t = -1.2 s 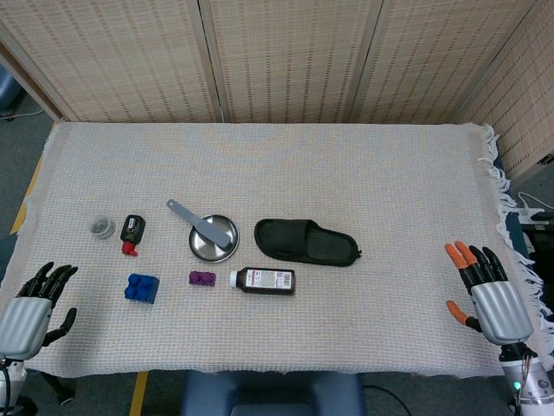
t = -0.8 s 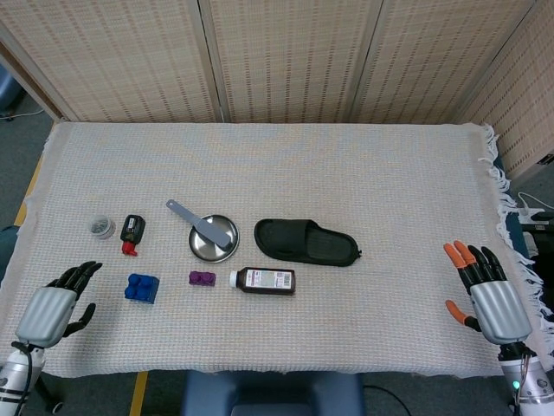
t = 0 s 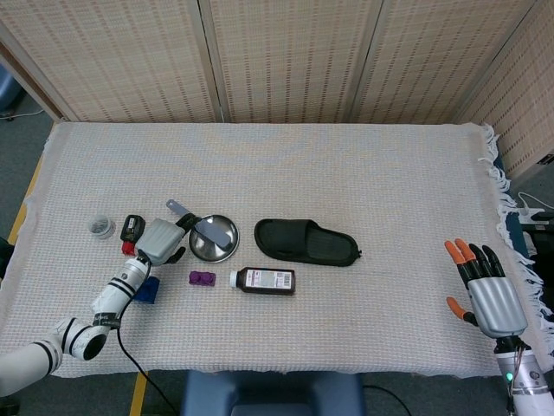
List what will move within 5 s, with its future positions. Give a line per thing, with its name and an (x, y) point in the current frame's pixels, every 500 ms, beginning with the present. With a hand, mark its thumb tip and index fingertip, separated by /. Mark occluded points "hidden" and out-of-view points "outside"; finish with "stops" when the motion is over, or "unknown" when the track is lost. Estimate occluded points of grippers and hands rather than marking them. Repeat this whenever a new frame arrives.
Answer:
grey long-handled shoe brush: (202, 225) (202, 225) (195, 227) (195, 222) (206, 223) (233, 228) (255, 225) (252, 227) (253, 232) (252, 234) (231, 228)
left robot hand: (183, 249)/(200, 219) (200, 244)/(216, 217) (205, 242)/(216, 223) (206, 236)/(216, 218) (218, 238)/(227, 214) (246, 244)/(255, 220) (268, 241)/(274, 218) (267, 241)/(271, 218) (274, 247)/(277, 225) (278, 251)/(280, 230) (259, 243)/(260, 223)
right robot hand: (448, 299)/(447, 243) (451, 297)/(450, 242) (450, 299)/(448, 243) (426, 286)/(416, 232) (367, 268)/(342, 237) (357, 278)/(331, 252) (356, 279)/(330, 252) (355, 278)/(329, 252) (356, 279)/(329, 252) (357, 279)/(330, 252) (359, 277)/(332, 249)

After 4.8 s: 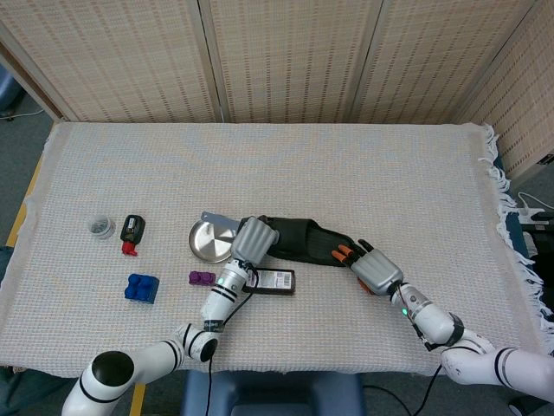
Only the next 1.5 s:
grey long-handled shoe brush: (241, 228) (215, 228) (186, 229) (194, 230)
left robot hand: (269, 244)/(269, 222) (244, 243)/(247, 223) (217, 244)/(219, 225) (220, 245)/(222, 225)
right robot hand: (358, 278)/(332, 252) (359, 274)/(332, 243) (375, 265)/(346, 221) (374, 269)/(345, 224)

